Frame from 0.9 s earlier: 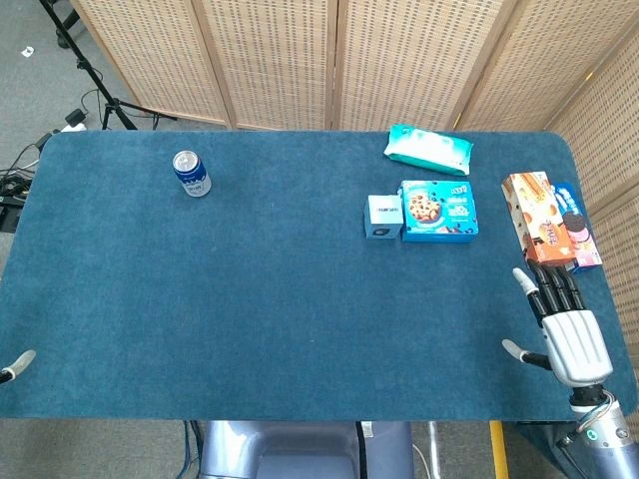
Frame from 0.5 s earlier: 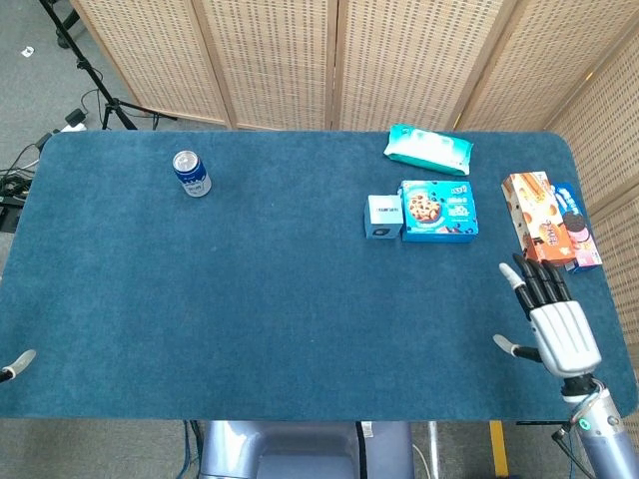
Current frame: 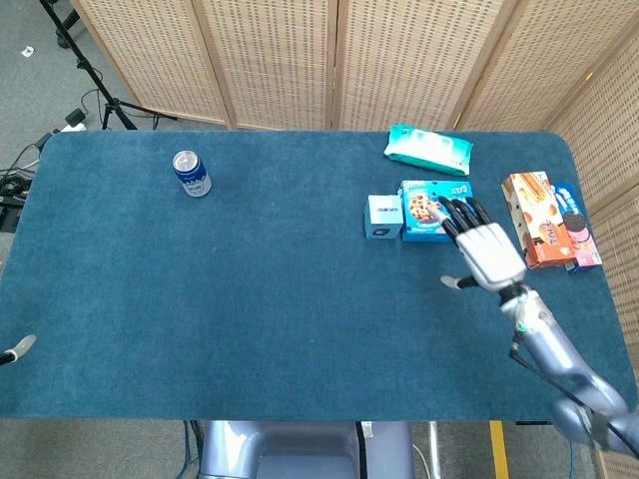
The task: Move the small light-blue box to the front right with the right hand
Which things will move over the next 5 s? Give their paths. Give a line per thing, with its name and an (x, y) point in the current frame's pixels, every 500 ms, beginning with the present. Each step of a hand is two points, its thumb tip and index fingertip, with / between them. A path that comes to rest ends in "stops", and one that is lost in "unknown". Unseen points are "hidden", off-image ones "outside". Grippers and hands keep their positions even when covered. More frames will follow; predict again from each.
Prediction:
small light-blue box: (383, 217) (383, 217) (382, 217) (378, 221) (386, 246) (436, 325) (456, 368) (439, 335) (439, 335) (439, 335) (434, 340)
left robot hand: (34, 337)/(0, 263) (38, 328)/(5, 254) (40, 323)/(8, 251) (42, 322)/(12, 250) (47, 329)/(19, 256) (50, 337)/(24, 263) stops
right robot hand: (442, 278)/(429, 208) (403, 248)/(389, 184) (382, 238)/(372, 181) (371, 235)/(369, 192) (385, 263)/(379, 216) (435, 344)/(424, 295) (452, 387)/(438, 337) (437, 338)/(412, 273) (448, 364)/(422, 298) (439, 358)/(416, 293) (435, 358)/(421, 312)

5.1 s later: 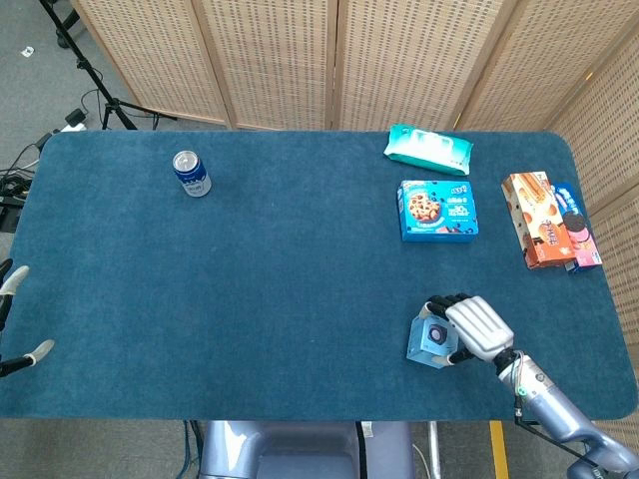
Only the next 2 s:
small light-blue box: (432, 341) (414, 361) (427, 363) (433, 339) (433, 339)
right robot hand: (434, 358)/(421, 315) (415, 368)/(401, 330) (427, 369)/(411, 336) (438, 338)/(415, 272) (445, 320)/(426, 249)

